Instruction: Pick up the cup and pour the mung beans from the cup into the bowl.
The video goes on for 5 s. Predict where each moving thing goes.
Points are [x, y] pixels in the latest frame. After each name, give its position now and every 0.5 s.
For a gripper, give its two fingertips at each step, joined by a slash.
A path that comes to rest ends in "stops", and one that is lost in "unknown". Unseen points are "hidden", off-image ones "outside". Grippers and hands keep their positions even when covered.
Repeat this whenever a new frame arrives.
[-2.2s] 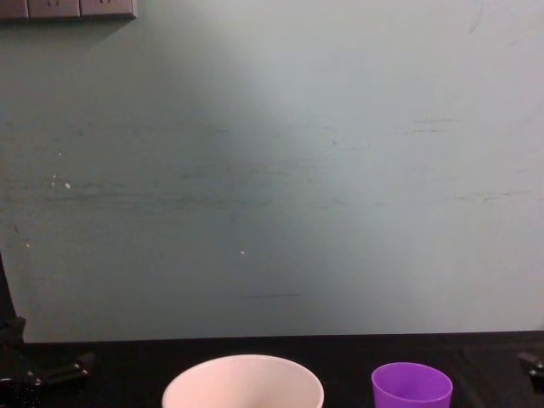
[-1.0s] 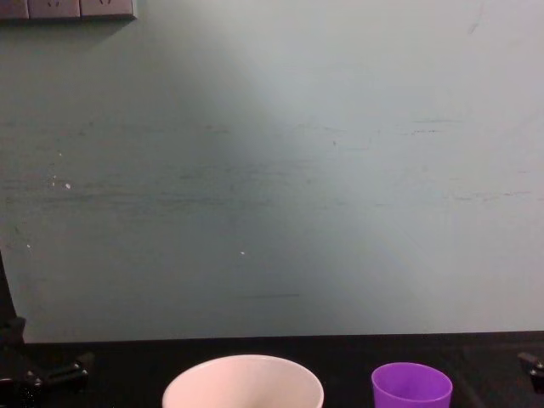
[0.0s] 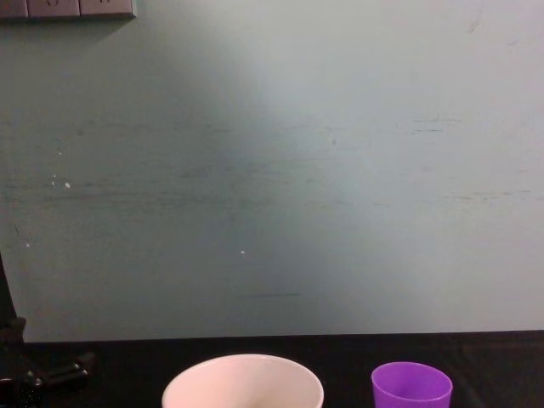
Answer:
purple plastic cup: [411, 406] [411, 406] [411, 406] [409, 406] [404, 397] [407, 361] [408, 339] [409, 317] [410, 309] stops
right gripper: outside [418, 406]/[480, 388] [393, 406]/[454, 387] [365, 406]/[423, 388] [361, 399]/[414, 382] [362, 357]/[417, 337] [364, 334]/[419, 315] [365, 311]/[422, 294] [366, 302]/[422, 285] stops

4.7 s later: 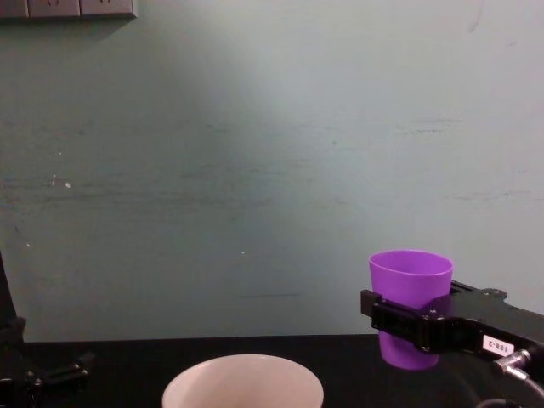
purple plastic cup: [410, 309] [410, 309] [410, 309] [410, 308] [409, 308] [408, 308] [401, 307] [368, 304] [334, 300] [305, 298] [293, 302]
right gripper: [366, 302]/[422, 285] [366, 302]/[422, 285] [366, 302]/[422, 285] [365, 302]/[422, 285] [364, 302]/[421, 284] [364, 302]/[421, 284] [358, 304]/[413, 283] [332, 312]/[378, 276] [306, 321]/[344, 269] [283, 330]/[312, 265] [277, 338]/[295, 269]

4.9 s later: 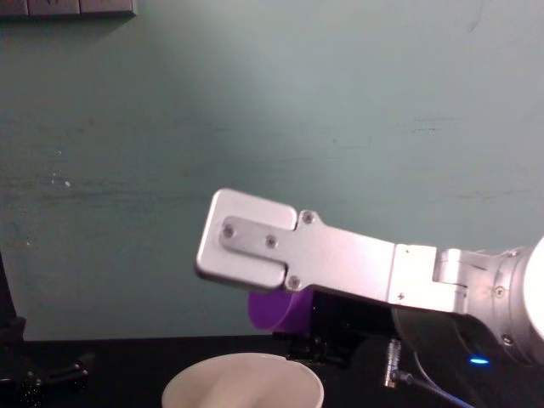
purple plastic cup: [294, 301] [290, 306] [286, 311] [283, 316] [280, 326] [279, 332] [277, 331] [274, 332] stops
right gripper: [277, 337]/[298, 269] [274, 343]/[284, 271] [271, 348]/[271, 273] [275, 352]/[264, 279] [275, 360]/[262, 288] [275, 368]/[260, 298] [274, 367]/[258, 297] [273, 368]/[253, 300] [274, 367]/[252, 302] [277, 366]/[250, 302] [281, 365]/[246, 304]

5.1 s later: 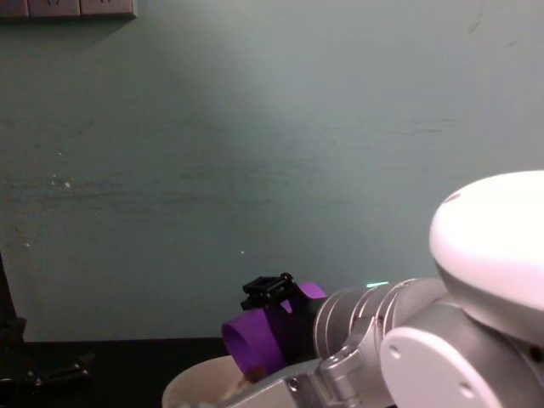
purple plastic cup: [272, 332] [271, 332] [271, 332] [297, 334] [341, 339] [385, 343] [400, 357] [397, 377] [394, 397] stops
right gripper: [281, 365]/[246, 304] [284, 364]/[244, 304] [287, 363]/[241, 304] [303, 358]/[275, 307] [327, 352]/[333, 313] [352, 346]/[392, 320] [359, 355]/[413, 334] [356, 375]/[411, 352] [352, 394]/[408, 371] [361, 352]/[416, 336] [388, 301]/[449, 280]

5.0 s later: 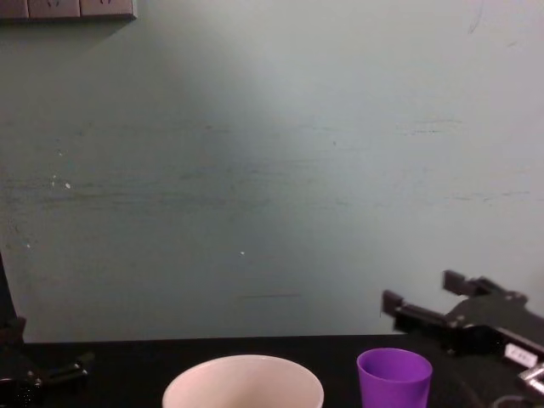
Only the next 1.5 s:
right gripper: [388, 301]/[449, 280] [447, 316]/[512, 298] [460, 338]/[525, 320] [461, 363]/[526, 344]

